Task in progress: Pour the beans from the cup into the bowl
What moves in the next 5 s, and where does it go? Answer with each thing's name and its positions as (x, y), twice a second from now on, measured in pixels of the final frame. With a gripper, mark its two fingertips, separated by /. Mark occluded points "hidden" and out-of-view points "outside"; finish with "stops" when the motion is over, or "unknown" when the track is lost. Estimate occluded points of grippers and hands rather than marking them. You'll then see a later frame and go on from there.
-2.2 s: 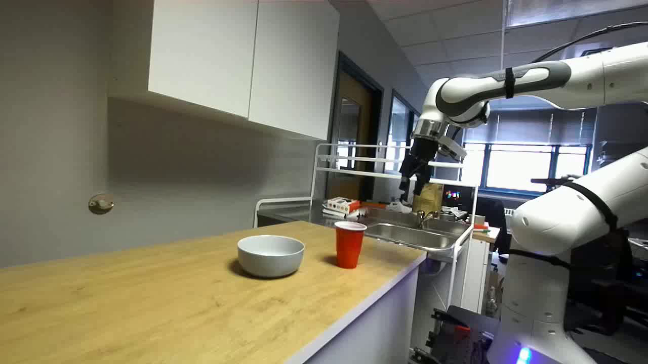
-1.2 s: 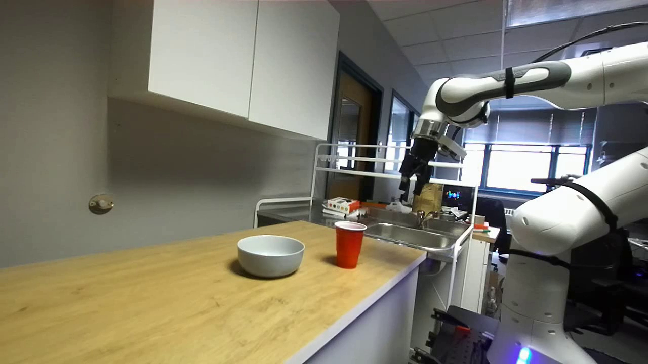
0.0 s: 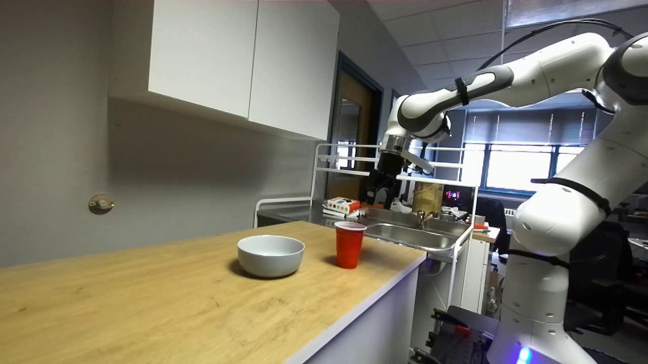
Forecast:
red plastic cup: (349, 245) (349, 245) (349, 244) (349, 243) (347, 239) (337, 241) stops
gripper: (386, 208)/(371, 205) (375, 215)/(359, 214) (369, 225)/(352, 226) (363, 234)/(354, 235) (357, 229)/(356, 229) (339, 210)/(337, 211) (328, 202)/(326, 202) (344, 199)/(330, 200) (356, 208)/(335, 209) (360, 222)/(339, 224) (357, 231)/(340, 233)

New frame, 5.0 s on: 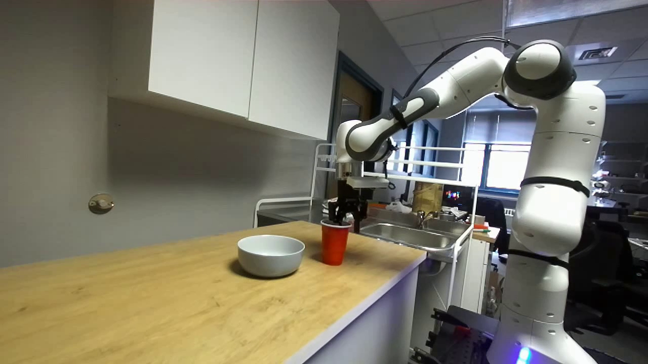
red plastic cup: (335, 242) (334, 241) (330, 238) (322, 232) (306, 214) (293, 201) (288, 199) (282, 180) (279, 169) (279, 181) (277, 203)
dark beans: hidden hidden hidden hidden hidden hidden hidden (277, 178) (276, 177) (275, 187) (275, 206)
gripper: (357, 231)/(340, 233) (346, 232)/(341, 233) (341, 229)/(340, 229) (336, 225)/(335, 225) (317, 205)/(316, 205) (304, 194)/(303, 194) (301, 196)/(301, 196) (293, 175)/(292, 176) (289, 160)/(289, 160) (292, 182)/(291, 182) (287, 192)/(286, 193)

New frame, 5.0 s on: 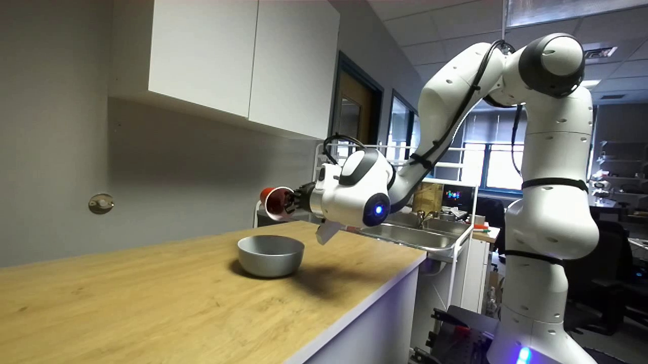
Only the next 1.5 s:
red plastic cup: (277, 203) (278, 204) (275, 193) (275, 188)
dark beans: (275, 206) (277, 212) (277, 237) hidden
gripper: (287, 192)/(286, 193) (287, 194)/(286, 194) (285, 184)/(285, 184) (285, 180)/(284, 180)

